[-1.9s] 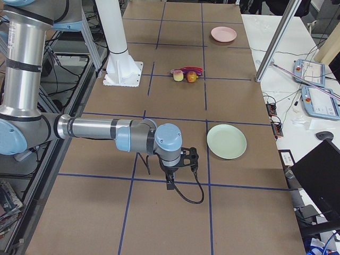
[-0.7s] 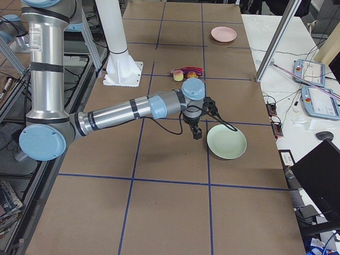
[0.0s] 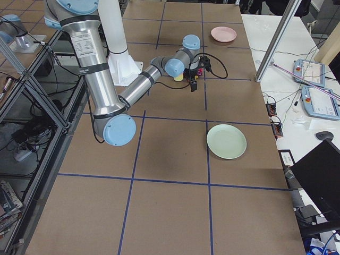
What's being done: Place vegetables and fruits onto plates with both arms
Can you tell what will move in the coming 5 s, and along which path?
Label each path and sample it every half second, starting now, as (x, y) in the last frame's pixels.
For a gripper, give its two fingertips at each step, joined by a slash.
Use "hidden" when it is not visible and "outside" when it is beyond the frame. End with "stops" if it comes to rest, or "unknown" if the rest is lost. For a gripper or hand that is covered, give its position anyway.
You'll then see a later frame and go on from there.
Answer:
yellow-pink peach: (178, 75) (178, 75) (178, 75) (178, 75) (181, 72) (183, 69) (191, 67) (219, 93) (223, 125) (221, 139) (217, 146)
robot's left gripper: outside outside outside outside outside outside outside (195, 0)/(191, 4) (195, 2)/(192, 6) (195, 2)/(192, 6) (197, 4)/(193, 8)
robot's right gripper: (188, 80)/(193, 91) (180, 64)/(182, 73) (183, 64)/(184, 71) (181, 69)/(182, 75) (178, 72)/(180, 79) (178, 70)/(180, 76) (191, 64)/(193, 70) (217, 86)/(222, 94) (224, 122)/(229, 132) (217, 138)/(222, 149) (219, 139)/(225, 152)

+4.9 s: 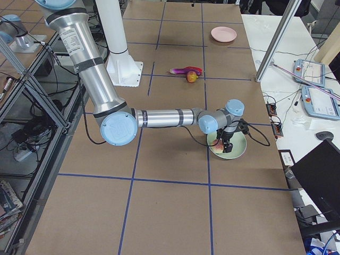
purple eggplant: (185, 72) (185, 72) (185, 72) (185, 72) (185, 72) (190, 67) (203, 52) (216, 38) (222, 31) (224, 29) (225, 27)
robot's left gripper: (196, 3)/(192, 7) (201, 16)/(198, 20) (198, 38)/(197, 43) (183, 55)/(184, 62) (178, 66)/(179, 74) (177, 70)/(178, 74) (182, 61)/(183, 63) (205, 38)/(207, 40) (218, 30)/(219, 32) (220, 28)/(220, 31) (220, 18)/(221, 23)
robot's right gripper: (218, 139)/(224, 152) (225, 140)/(231, 154) (222, 149)/(229, 165) (217, 152)/(223, 168) (216, 152)/(222, 169) (216, 153)/(222, 169) (216, 153)/(222, 169) (216, 152)/(222, 169) (216, 151)/(222, 167) (216, 150)/(222, 167) (215, 135)/(220, 150)

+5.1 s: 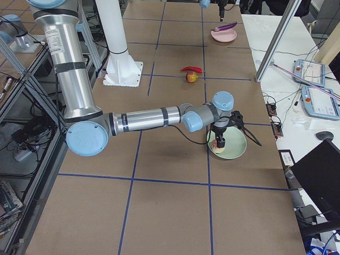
red-yellow pomegranate: (192, 76) (192, 76) (192, 76) (192, 76) (192, 76) (191, 76) (196, 76) (203, 79) (226, 101) (231, 120) (234, 131)
robot's left gripper: (219, 17)/(220, 22) (213, 14)/(214, 18) (212, 13)/(212, 18) (212, 14)/(212, 18) (211, 14)/(211, 19) (211, 14)/(211, 19) (211, 14)/(211, 19) (211, 16)/(211, 20) (210, 18)/(210, 22) stops
robot's right gripper: (214, 131)/(218, 146) (204, 99)/(207, 112) (196, 78)/(197, 88) (188, 67)/(187, 76) (189, 69)/(189, 77) (190, 74)/(192, 81) (190, 76)/(192, 81) (203, 75)/(204, 82) (224, 99)/(230, 106) (232, 124)/(239, 132) (232, 125)/(240, 135)

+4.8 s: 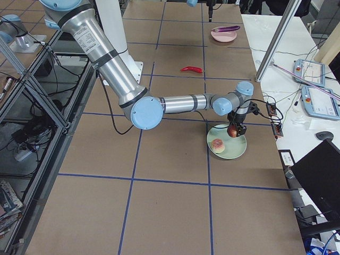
red chili pepper: (192, 69) (192, 69) (192, 69) (192, 69) (192, 69) (197, 64) (211, 49) (217, 41) (219, 37) (220, 33) (220, 33)
robot's left gripper: (210, 18)/(209, 23) (208, 25)/(207, 30) (202, 43)/(202, 48) (195, 60)/(196, 66) (191, 66)/(192, 72) (192, 68)/(192, 70) (206, 52)/(207, 53) (221, 32)/(221, 34) (222, 29)/(223, 32) (220, 21)/(219, 27) (215, 3)/(213, 9)
robot's right gripper: (231, 127)/(238, 136) (234, 124)/(242, 136) (232, 136)/(241, 150) (219, 147)/(227, 162) (218, 148)/(226, 163) (217, 148)/(226, 163) (217, 147)/(226, 162) (217, 147)/(225, 161) (216, 146)/(225, 161) (214, 149)/(222, 164) (198, 161)/(202, 179)

